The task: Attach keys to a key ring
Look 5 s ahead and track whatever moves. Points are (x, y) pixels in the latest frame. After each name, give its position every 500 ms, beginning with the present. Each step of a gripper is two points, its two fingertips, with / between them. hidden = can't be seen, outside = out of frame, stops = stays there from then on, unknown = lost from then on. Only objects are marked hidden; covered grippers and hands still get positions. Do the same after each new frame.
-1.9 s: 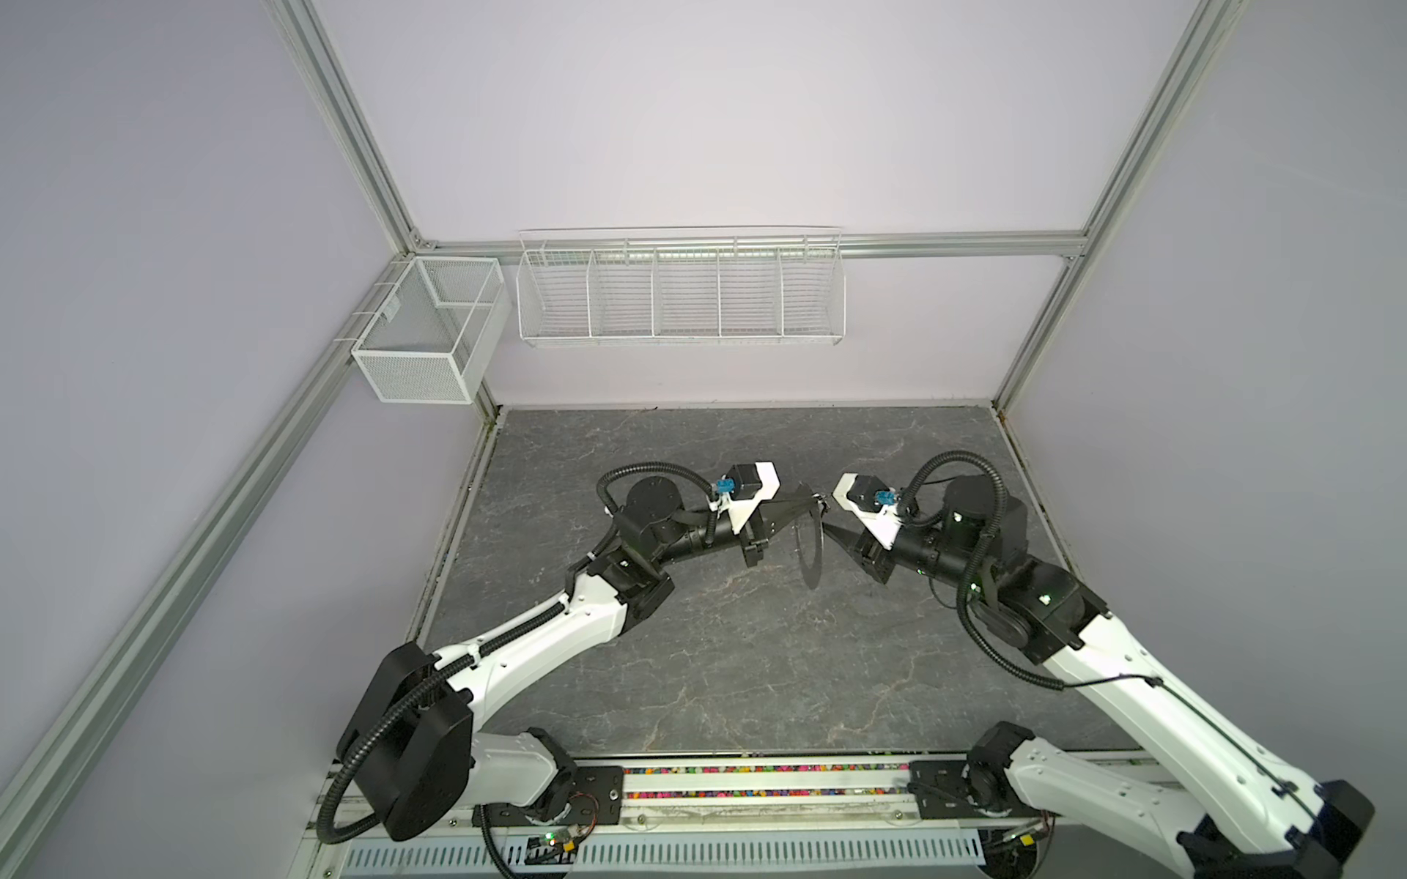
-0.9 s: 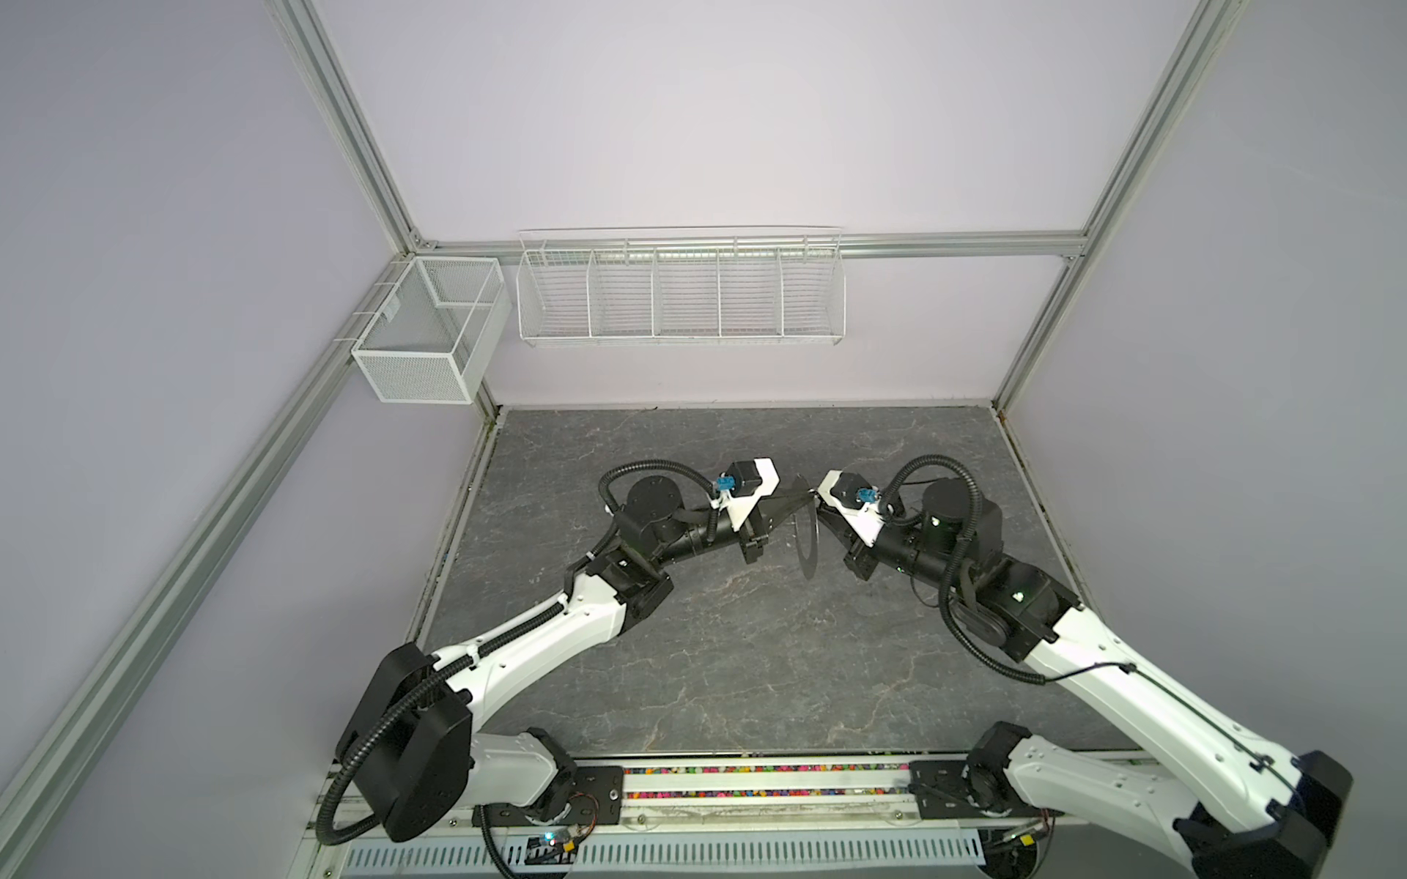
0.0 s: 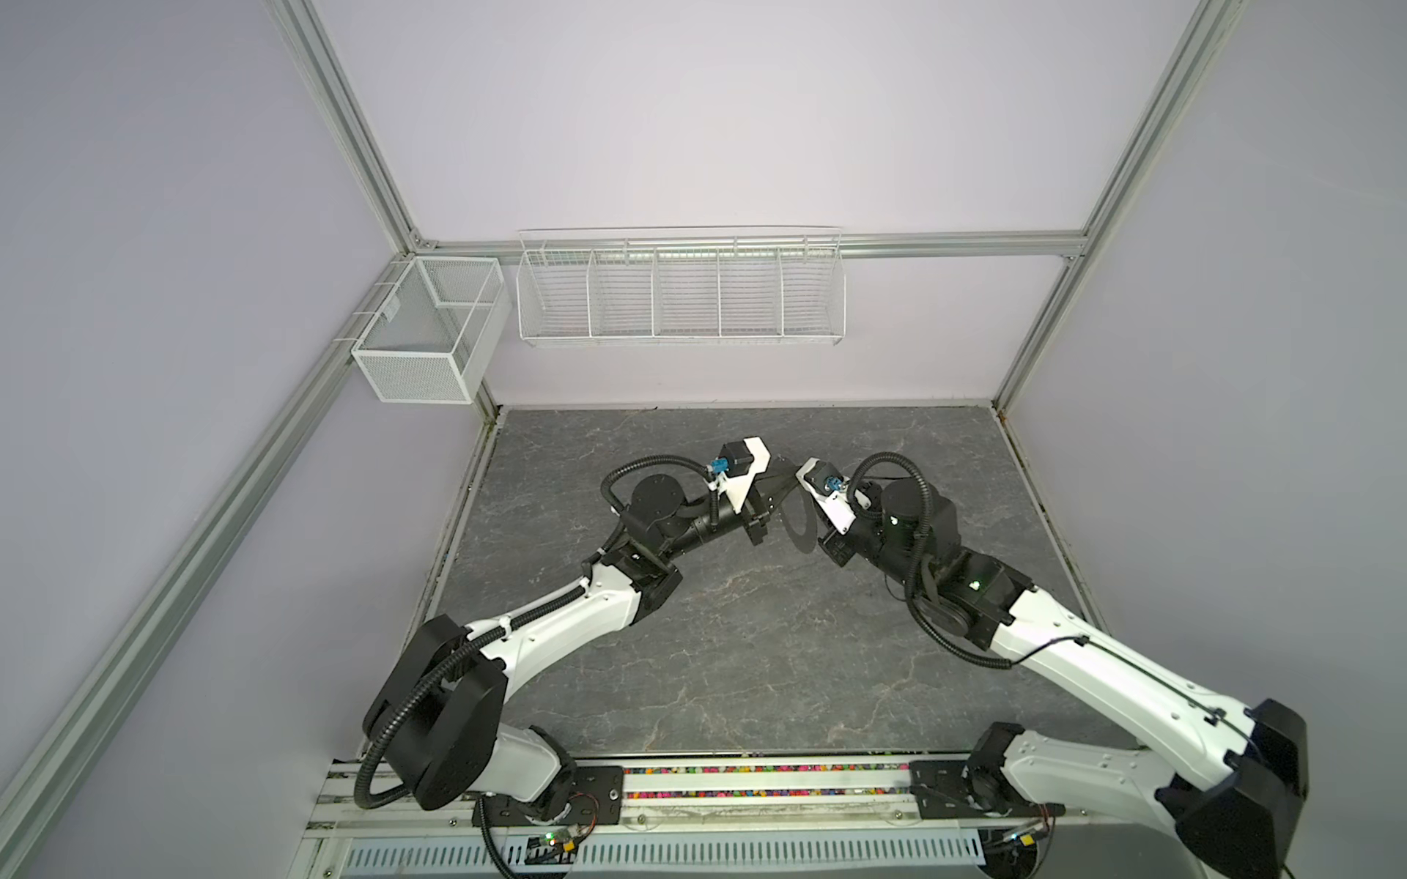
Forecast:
large flat metal ring: (800, 512) (801, 532) (802, 552) (795, 544) (795, 549) (798, 556) stops
small key on split ring: (800, 477) (801, 492) (802, 508) (802, 512) (802, 514) (800, 514) (800, 512) (811, 528) hidden hidden hidden
robot's left gripper: (805, 471)/(805, 472) (791, 473)/(792, 474) (798, 497)/(798, 498) (798, 503)/(798, 504) (799, 507)/(799, 509) (800, 509)/(801, 510) (801, 509)/(802, 511) (790, 489)/(797, 512) (799, 515)/(804, 538) (804, 517)/(807, 534) (808, 529)/(808, 531)
robot's right gripper: (806, 493)/(808, 490) (821, 516)/(836, 494) (808, 515)/(815, 500) (811, 516)/(816, 504) (808, 516)/(812, 506) (807, 515)/(810, 508) (808, 514)/(808, 512) (817, 527)/(817, 526) stops

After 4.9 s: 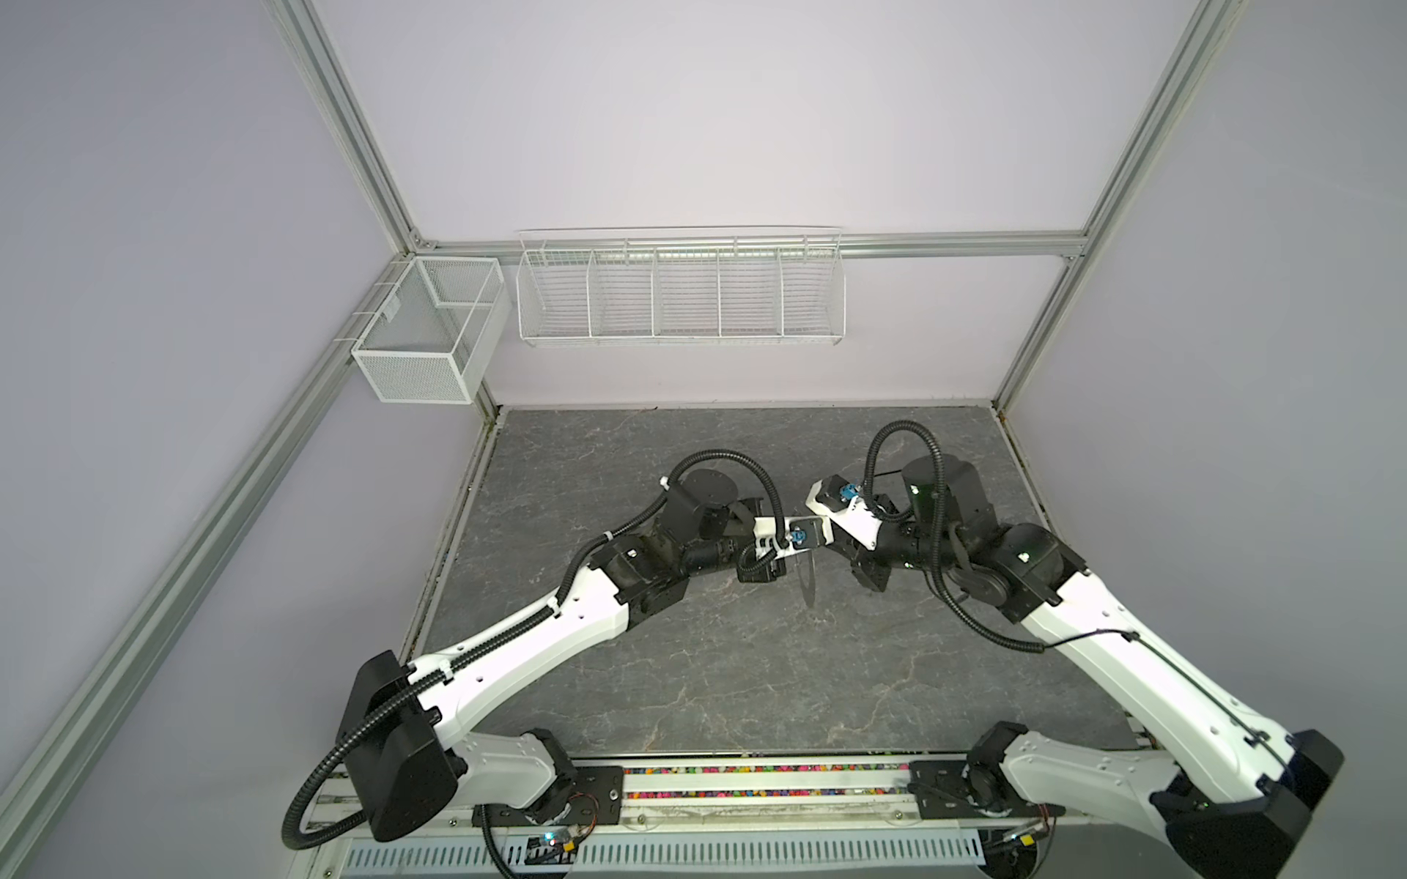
large flat metal ring: (805, 567) (809, 548) (818, 539) (824, 539) (819, 530) (815, 527) (809, 528) (813, 537) (815, 555) stops
robot's left gripper: (808, 528)/(808, 531) (816, 530)/(816, 531) (815, 503)/(816, 504) (820, 496)/(820, 497) (819, 495)/(820, 496) (819, 482)/(820, 483) (818, 477)/(818, 479) (815, 493)/(815, 494) (815, 512)/(815, 513) stops
robot's right gripper: (815, 538)/(816, 537) (827, 532)/(841, 508) (839, 531)/(858, 507) (816, 522)/(830, 503) (823, 508)/(828, 502) (824, 505)/(825, 504) (816, 514)/(827, 501) (852, 521)/(865, 504) (827, 521)/(832, 509) (823, 521)/(827, 512) (822, 522)/(823, 519)

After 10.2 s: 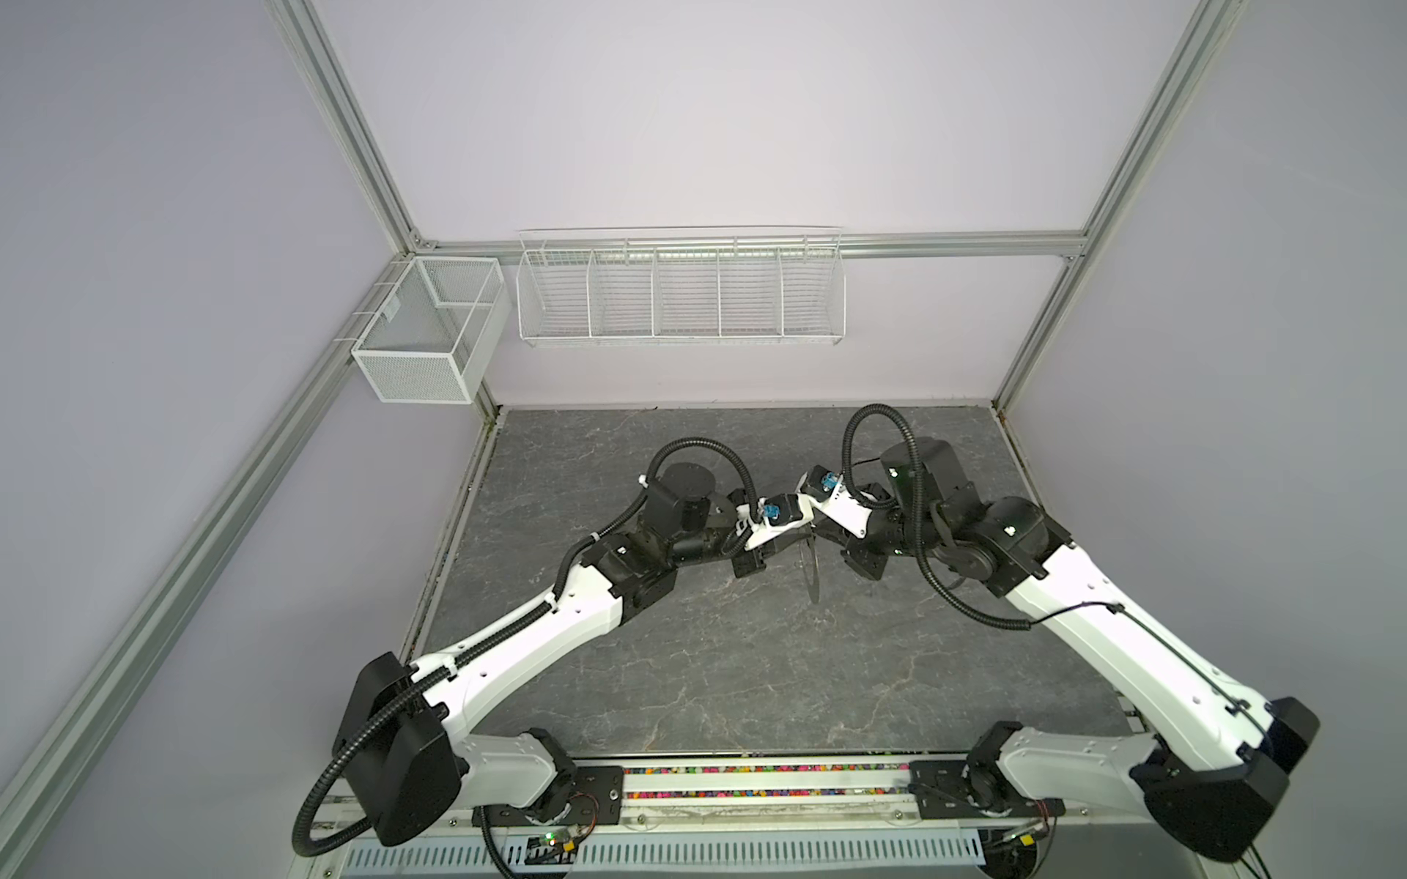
large flat metal ring: (811, 569) (813, 578) (807, 580) (807, 571) (807, 563) (805, 546) (801, 538) (809, 533) stops
small key on split ring: (811, 532) (809, 543) (807, 543) hidden hidden (809, 516) (814, 502) (816, 495) (817, 501) stops
robot's left gripper: (801, 513)/(806, 532) (788, 521)/(793, 539) (805, 534)/(807, 548) (807, 538)/(808, 543) (808, 535)/(808, 536) (803, 512)/(803, 514) (809, 495)/(810, 496) (812, 489)/(812, 490) (814, 496)/(814, 497) stops
robot's right gripper: (817, 531)/(818, 530) (817, 539)/(817, 538) (815, 540)/(815, 539) (814, 541)/(815, 540) (815, 547)/(822, 528) (835, 530)/(849, 506) (814, 517)/(828, 493) (816, 518)/(828, 498) (834, 509)/(842, 494) (824, 509)/(830, 496) (824, 509)/(829, 499)

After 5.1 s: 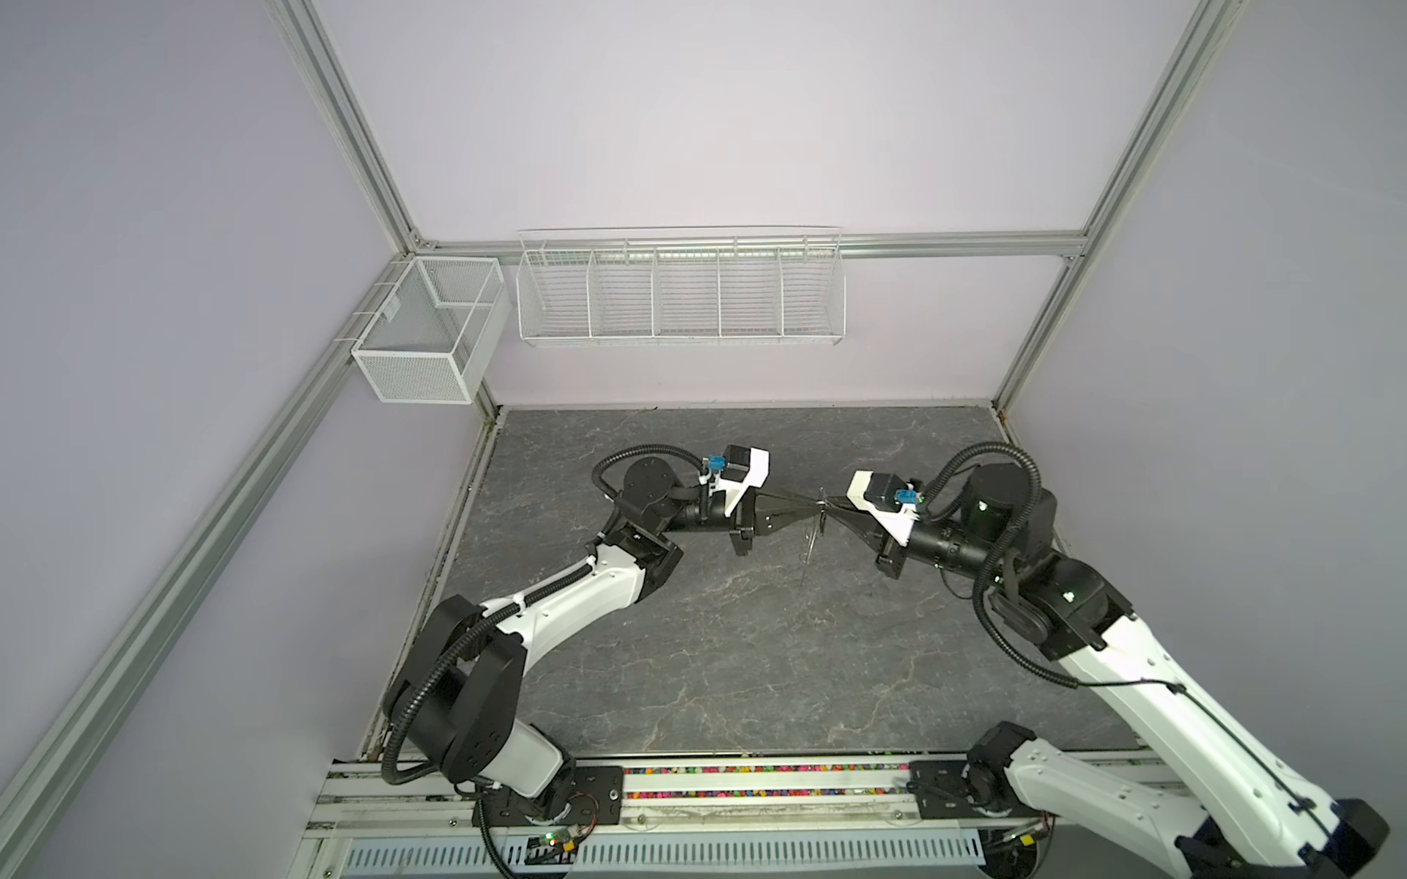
large flat metal ring: (816, 541) (818, 549) (820, 558) (827, 558) (827, 574) (820, 574) (818, 570) (817, 562) (813, 538) (807, 534) (819, 530)
robot's right gripper: (825, 508)/(828, 501) (825, 513)/(827, 507) (832, 518)/(832, 517) (836, 523)/(837, 522) (834, 532)/(834, 531) (830, 533)/(831, 532) (830, 533)/(831, 532) (831, 536)/(837, 522) (845, 518)/(860, 499) (821, 510)/(834, 491) (826, 498)/(828, 496)

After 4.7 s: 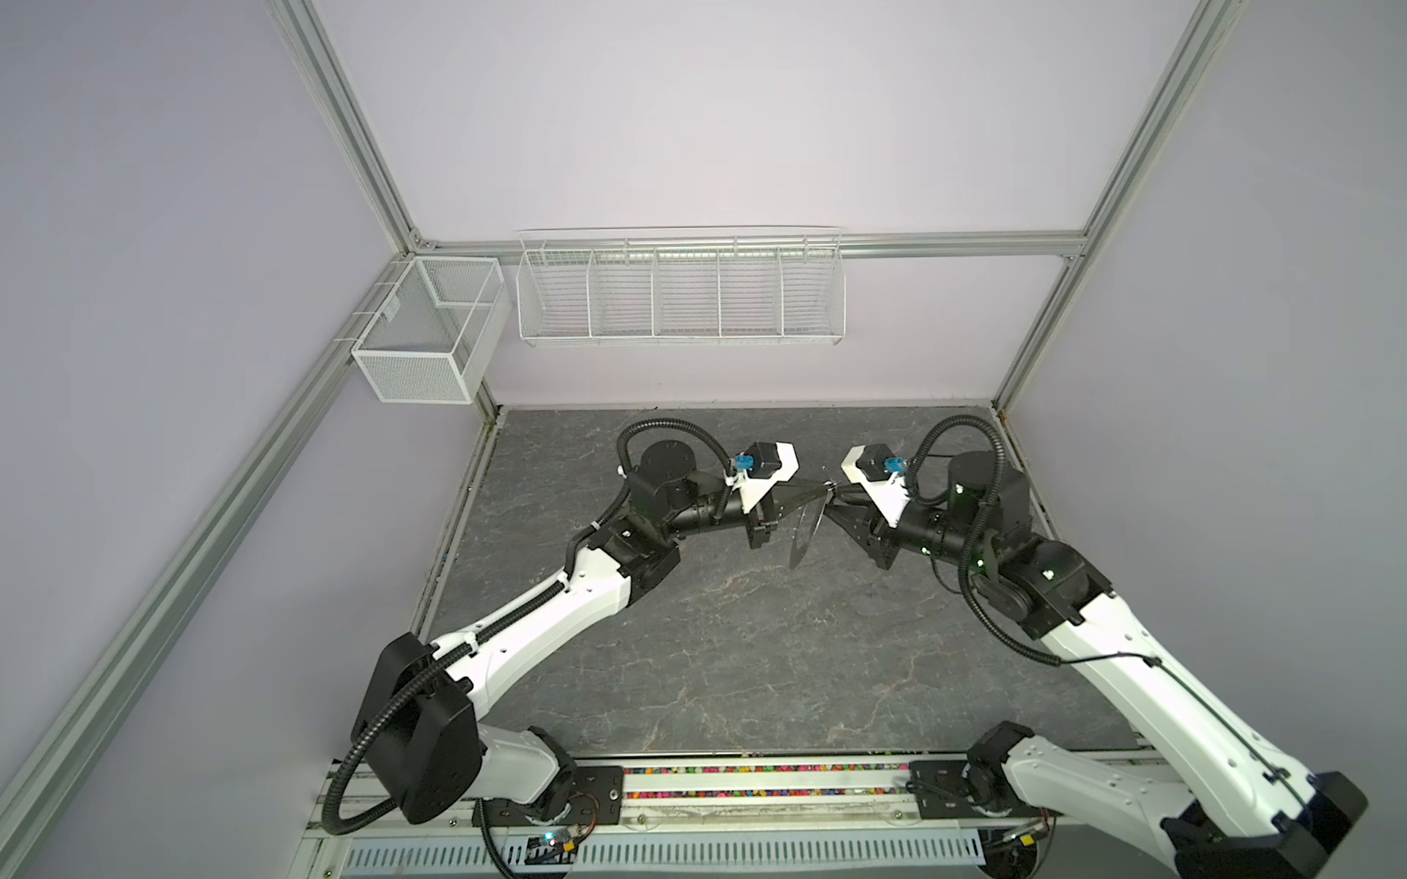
large flat metal ring: (807, 530) (828, 529) (818, 525) (808, 521) (801, 525) (814, 525) (823, 529) (823, 536) (818, 544) (813, 552) (811, 563)
small key on split ring: (829, 492) (833, 488) (826, 485) (819, 482) (814, 483) (822, 487) (826, 494) (827, 501) (827, 508) (822, 518) (819, 527)
robot's left gripper: (824, 488)/(825, 489) (823, 484)/(823, 486) (818, 470)/(819, 471) (818, 469)/(819, 470) (821, 472)/(822, 473) (820, 474)/(820, 475) (824, 485)/(824, 486) (825, 493)/(825, 494) (824, 501)/(824, 502) (811, 498)/(814, 519) (816, 510)/(818, 531)
robot's right gripper: (821, 508)/(831, 493) (828, 496)/(829, 495) (822, 496)/(823, 495) (819, 497)/(820, 496) (814, 501)/(814, 500) (821, 513)/(832, 495) (843, 507)/(854, 491) (827, 508)/(833, 496) (829, 508)/(829, 507) (829, 515)/(829, 514) (823, 528)/(823, 527)

